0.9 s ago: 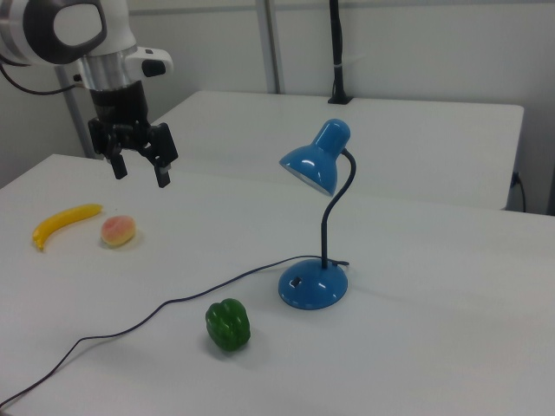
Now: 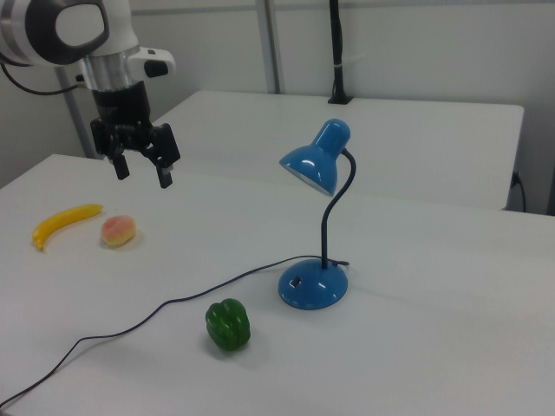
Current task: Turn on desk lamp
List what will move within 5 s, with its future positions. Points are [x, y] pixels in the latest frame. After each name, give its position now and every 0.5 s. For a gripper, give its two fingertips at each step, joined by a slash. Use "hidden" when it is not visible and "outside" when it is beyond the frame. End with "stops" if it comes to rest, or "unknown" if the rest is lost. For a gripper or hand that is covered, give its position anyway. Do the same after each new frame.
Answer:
robot gripper: [123, 178]/[166, 185] [129, 183]/[162, 190] [144, 188]/[166, 192] [159, 194]/[169, 195] [183, 210]/[187, 210] [222, 244]/[227, 244] [259, 270]/[263, 270] [285, 281]/[289, 280] [294, 284]/[298, 283] [295, 282]/[300, 281] [297, 279]/[301, 279]

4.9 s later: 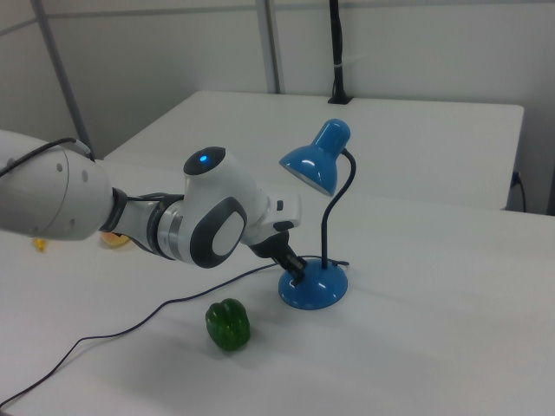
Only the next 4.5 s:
robot gripper: [297, 280]/[301, 279] [298, 278]/[302, 277] [299, 276]/[303, 275] [299, 276]/[303, 275] [298, 278]/[302, 277] [297, 280]/[301, 279] [296, 279]/[301, 278] [263, 272]/[268, 271] [230, 264]/[234, 263] [174, 218]/[179, 217]

